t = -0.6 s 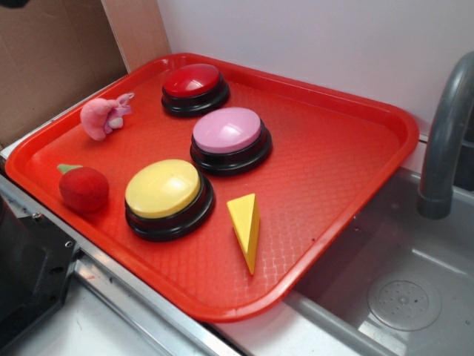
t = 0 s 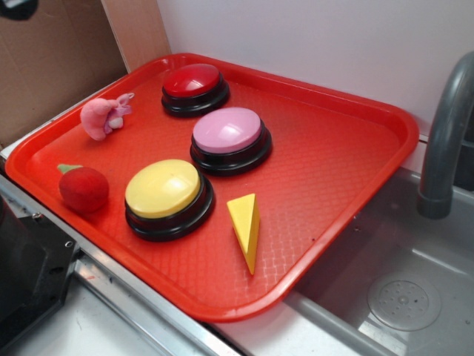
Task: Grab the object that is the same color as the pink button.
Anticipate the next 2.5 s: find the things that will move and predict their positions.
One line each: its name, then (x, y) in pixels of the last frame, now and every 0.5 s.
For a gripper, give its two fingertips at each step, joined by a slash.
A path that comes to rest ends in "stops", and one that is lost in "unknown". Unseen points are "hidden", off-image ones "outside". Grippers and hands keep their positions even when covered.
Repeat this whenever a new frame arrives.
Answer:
pink plush toy: (104, 116) (104, 116) (104, 116) (105, 117) (108, 110) (110, 91)
robot's right gripper: outside/(29, 16) (19, 32)/(67, 27) (49, 82)/(98, 69) (84, 124)/(131, 112) (99, 136)/(133, 125) (107, 111)/(138, 105)

